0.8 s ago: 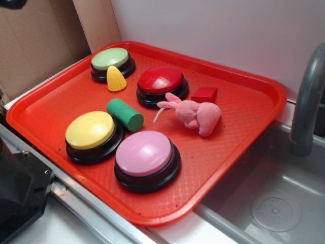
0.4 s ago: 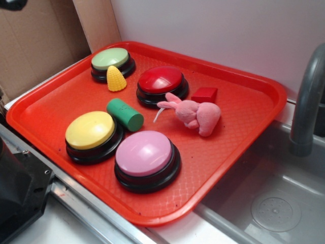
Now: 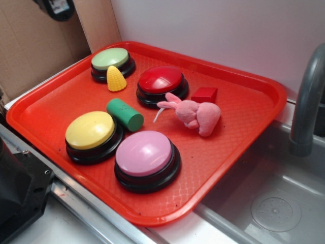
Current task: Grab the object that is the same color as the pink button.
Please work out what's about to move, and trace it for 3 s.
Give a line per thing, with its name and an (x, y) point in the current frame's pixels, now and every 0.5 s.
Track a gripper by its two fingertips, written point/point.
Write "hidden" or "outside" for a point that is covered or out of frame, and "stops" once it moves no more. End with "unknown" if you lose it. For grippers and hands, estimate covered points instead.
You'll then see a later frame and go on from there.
pink plush bunny: (193, 114) (198, 116) (202, 119) (206, 121) (200, 115) (180, 90) (145, 34)
red wedge block: (204, 98) (205, 97) (206, 95) (207, 94) (207, 92) stops
robot's right gripper: (50, 9)/(67, 19) (134, 36)/(142, 54) (179, 86)/(184, 109) (199, 123)/(205, 149) (205, 122)/(213, 144) (177, 107)/(188, 118) (114, 29)/(129, 32)

